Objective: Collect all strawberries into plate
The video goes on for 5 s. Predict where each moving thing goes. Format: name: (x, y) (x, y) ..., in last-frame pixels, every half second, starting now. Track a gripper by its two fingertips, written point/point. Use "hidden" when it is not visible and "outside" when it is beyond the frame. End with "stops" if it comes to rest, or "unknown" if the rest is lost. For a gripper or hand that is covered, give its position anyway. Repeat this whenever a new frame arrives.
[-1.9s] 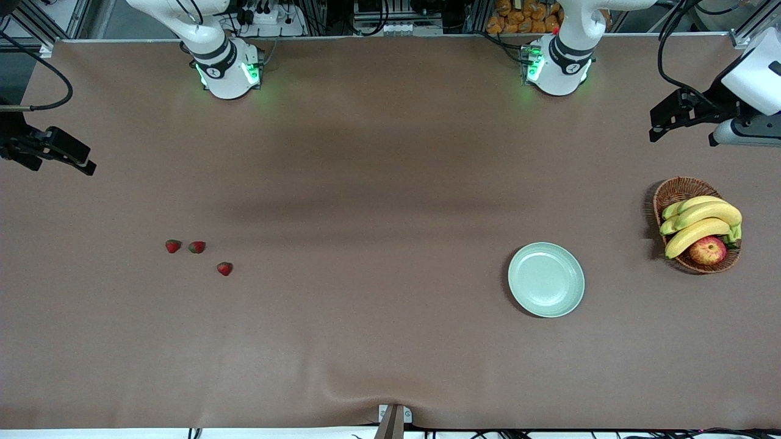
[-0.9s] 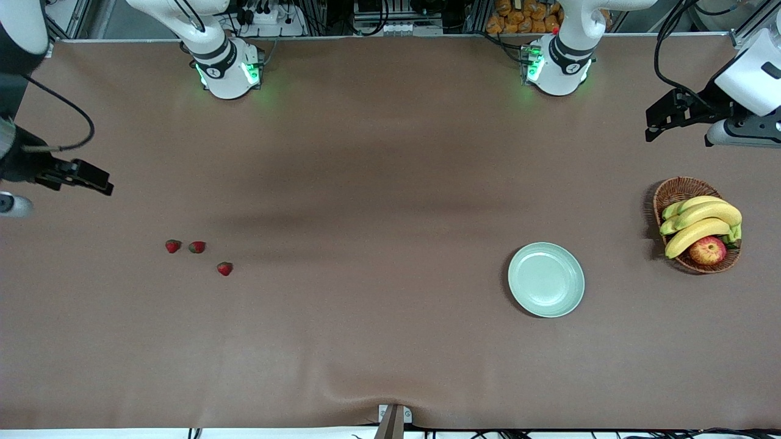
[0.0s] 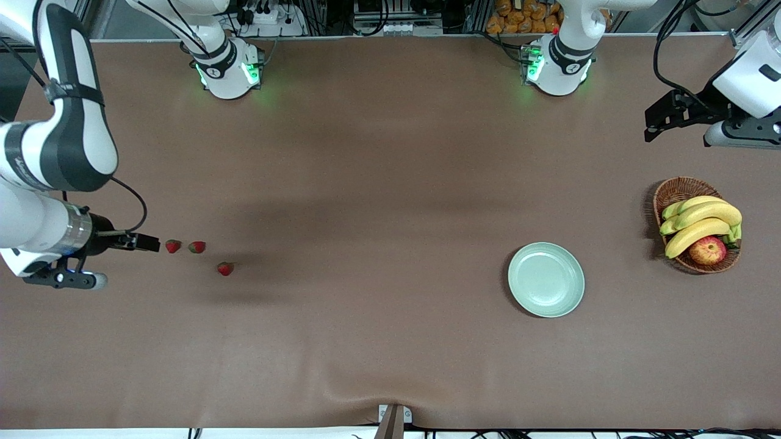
red strawberry: (225, 268) (225, 268) (225, 268) (225, 268) (225, 268) (240, 267) (266, 265) (306, 257) (355, 243) hidden hidden
robot's right gripper: (118, 244)/(157, 248) (159, 271)/(192, 276) (190, 270)/(220, 275) (207, 266)/(229, 269) (215, 271)/(232, 273) (220, 270)/(229, 272) (249, 271)/(258, 274) (300, 259)/(309, 264) (349, 242)/(357, 248) (373, 231)/(380, 237) (370, 230)/(379, 238)

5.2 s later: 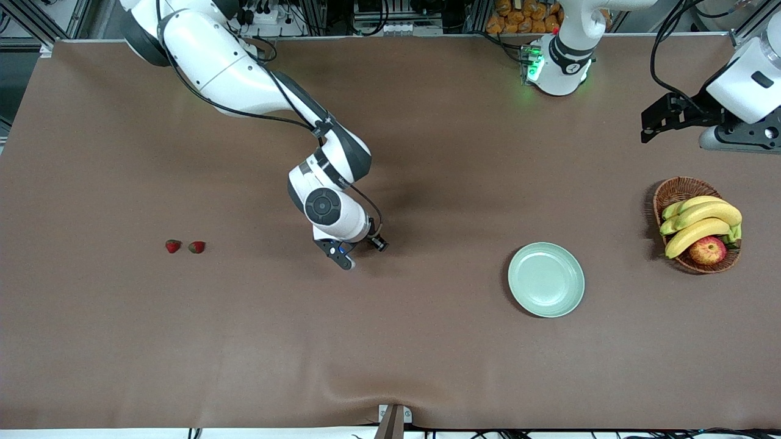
robot's left gripper: (644, 139)/(698, 143) (644, 139)/(698, 143) (644, 139)/(698, 143) (644, 139)/(698, 143) (643, 139)/(696, 143) (643, 139)/(696, 143) (643, 139)/(697, 143) (643, 139)/(696, 143) (578, 164)/(625, 170) (441, 217)/(480, 223) (373, 235)/(407, 240)
robot's right gripper: (366, 229)/(381, 242) (338, 246)/(360, 269) (265, 263)/(290, 285) (201, 256)/(232, 270) (189, 237)/(220, 245) (170, 232)/(200, 238) (174, 241)/(197, 246) (185, 244)/(203, 248) (193, 247)/(202, 249) (187, 248)/(197, 250) (197, 249)/(207, 252)

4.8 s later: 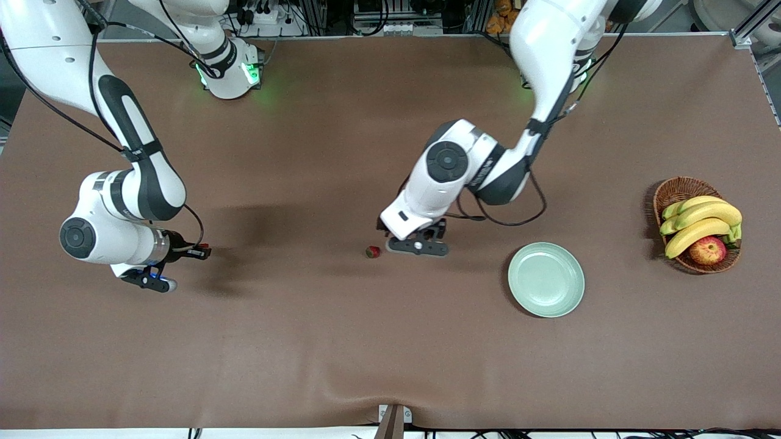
red strawberry: (204, 248) (220, 248) (234, 249) (249, 248) (263, 248) (297, 251) (340, 252) (380, 244) hidden hidden hidden
robot's left gripper: (388, 234)/(424, 238) (363, 243)/(396, 248) (353, 247)/(384, 254) (356, 251)/(382, 256) (362, 254)/(373, 256) (366, 267)/(378, 268) (418, 274)/(431, 271) (513, 278)/(526, 271) (544, 282)/(556, 274) (552, 283)/(564, 275) (552, 282)/(563, 274)
robot's right gripper: (198, 249)/(208, 251) (202, 250)/(211, 253) (229, 248)/(238, 253) (239, 247)/(248, 253) (256, 247)/(264, 253) (293, 248)/(301, 256) (339, 251)/(345, 259) (381, 241)/(386, 249) (391, 236)/(397, 246) (372, 234)/(387, 261) (319, 253)/(334, 283)

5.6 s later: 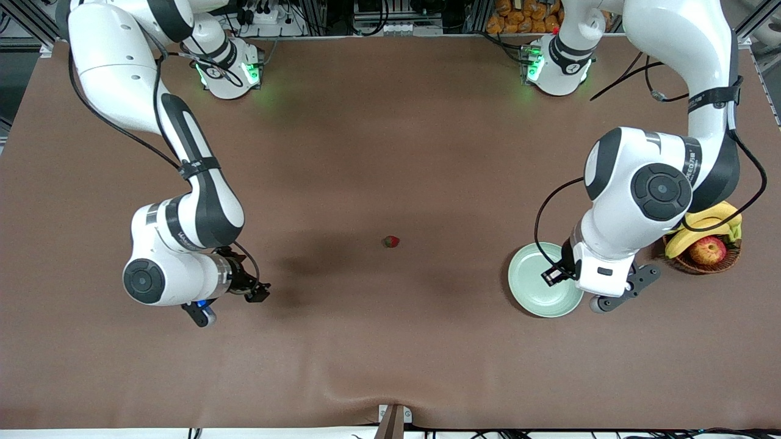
robot's left gripper: (551, 282)/(563, 274) (564, 281)/(578, 275) (561, 275)/(574, 272) (536, 275)/(548, 274) (536, 287)/(548, 286) (519, 291)/(554, 290) (432, 262)/(467, 261) (379, 250)/(412, 253) (371, 242)/(402, 247) (374, 242)/(399, 246) (381, 245)/(393, 247)
robot's right gripper: (245, 259)/(267, 285) (192, 255)/(222, 271) (140, 245)/(172, 248) (153, 241)/(181, 244) (158, 247)/(178, 248) (163, 246)/(172, 247) (150, 246)/(160, 246) (166, 246)/(176, 248) (203, 247)/(213, 251) (224, 244)/(233, 249) (248, 242)/(257, 248)

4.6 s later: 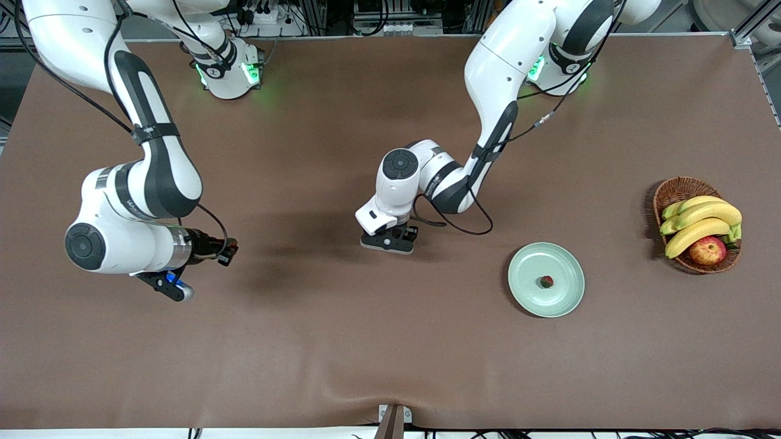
robot's left gripper: (375, 242)/(397, 246) (382, 246)/(393, 248) (443, 280)/(456, 278) (521, 300)/(533, 295) (555, 304)/(566, 297) (559, 294)/(569, 287) (543, 300)/(570, 283) (447, 266)/(480, 258) (380, 240)/(412, 240) (375, 244)/(407, 246) (378, 243)/(399, 245)
robot's right gripper: (226, 244)/(235, 249) (251, 242)/(260, 248) (284, 245)/(292, 252) (342, 243)/(349, 251) (379, 233)/(385, 240) (378, 230)/(390, 246) (367, 228)/(386, 253) (329, 239)/(347, 268) (275, 249)/(297, 277) (206, 243)/(235, 266) (132, 236)/(166, 247)

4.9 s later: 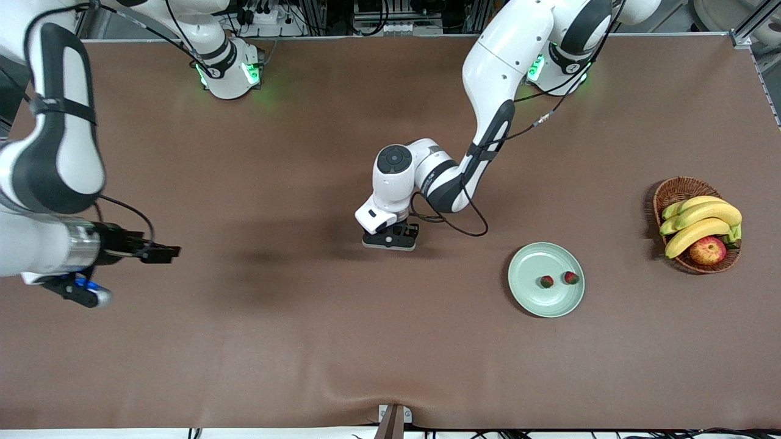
robot's left gripper: (377, 244)/(400, 246) (381, 243)/(392, 244) (396, 262)/(408, 261) (479, 290)/(489, 285) (527, 286)/(536, 279) (515, 283)/(537, 268) (521, 294)/(552, 275) (557, 263)/(597, 247) (608, 185)/(658, 180) (651, 146)/(706, 150) (660, 141)/(716, 145)
robot's right gripper: (146, 237)/(180, 251) (90, 212)/(128, 218) (79, 172)/(119, 179) (67, 166)/(108, 174) (40, 171)/(86, 181) (36, 169)/(83, 179) stops

